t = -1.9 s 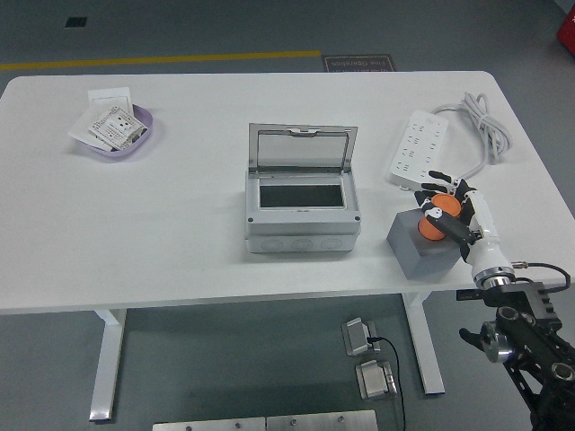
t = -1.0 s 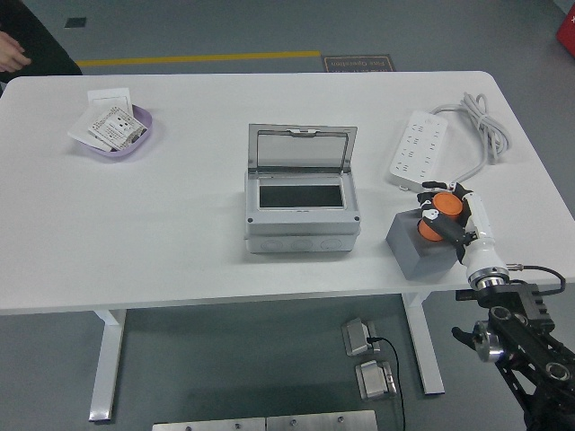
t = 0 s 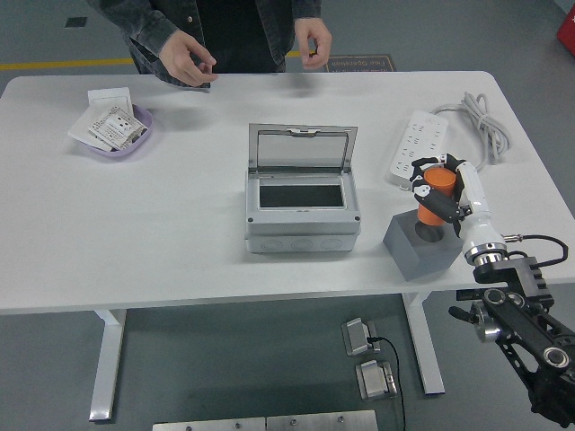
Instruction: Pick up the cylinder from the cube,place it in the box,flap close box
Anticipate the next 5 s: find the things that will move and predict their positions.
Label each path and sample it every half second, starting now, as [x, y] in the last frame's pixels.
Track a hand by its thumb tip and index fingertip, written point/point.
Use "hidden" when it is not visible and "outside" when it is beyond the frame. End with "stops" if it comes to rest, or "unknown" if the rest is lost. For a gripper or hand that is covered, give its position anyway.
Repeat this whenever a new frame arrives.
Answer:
orange cylinder: [436, 197] [376, 173] [323, 161] [298, 170] [300, 179] [307, 186] [314, 194] [324, 193] [323, 191] [314, 195] [301, 204]
white and black robot hand: [417, 172]/[413, 163] [355, 163]/[350, 157] [301, 162]/[295, 157] [275, 173]/[269, 169] [276, 182]/[270, 178] [269, 186]/[269, 170] [259, 192]/[272, 166] [271, 172]/[286, 151] [275, 131]/[293, 112] [278, 105]/[299, 92] [284, 104]/[305, 101]
human hand on the left: [216, 62]/[217, 77] [243, 124]/[235, 143] [258, 162]/[245, 183] stops
human hand on the right: [305, 62]/[307, 66] [330, 118]/[339, 130] [346, 152]/[357, 169] [348, 153]/[356, 169] [347, 155]/[355, 170] [347, 156]/[355, 172] [347, 156]/[355, 172] [350, 158]/[359, 176] [356, 174]/[368, 194] [356, 173]/[366, 195] [349, 157]/[355, 178]

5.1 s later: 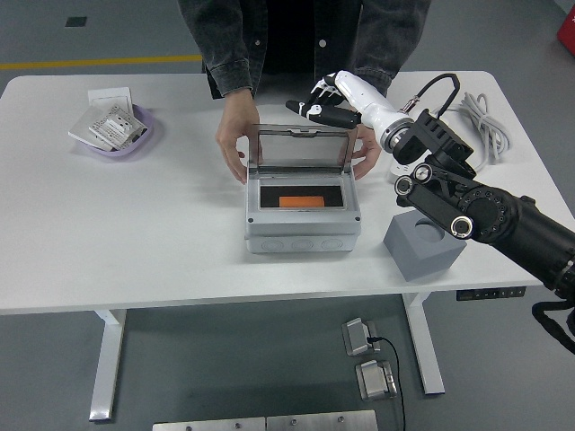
transparent box lid: [302, 148] [302, 150] [302, 168] [302, 175] [302, 190] stops
white and black robot hand: [287, 104]/[306, 102] [280, 132]/[300, 127] [277, 169]/[298, 160] [280, 184]/[300, 175] [286, 191]/[307, 185] [308, 180]/[327, 173] [371, 157]/[381, 159] [433, 132]/[423, 152] [444, 126]/[431, 130] [434, 131]/[446, 108] [431, 141]/[456, 104]
human hand on the left: [260, 163]/[245, 183] [260, 163]/[245, 183] [260, 163]/[245, 183] [259, 163]/[245, 183] [246, 136]/[237, 156] [165, 33]/[172, 50] [36, 38]/[41, 49] outside outside outside outside
human hand on the right: [348, 157]/[354, 178] [345, 159]/[354, 178] [350, 154]/[368, 168] [348, 154]/[366, 166] [344, 155]/[365, 166] [346, 155]/[379, 162] outside outside outside outside outside

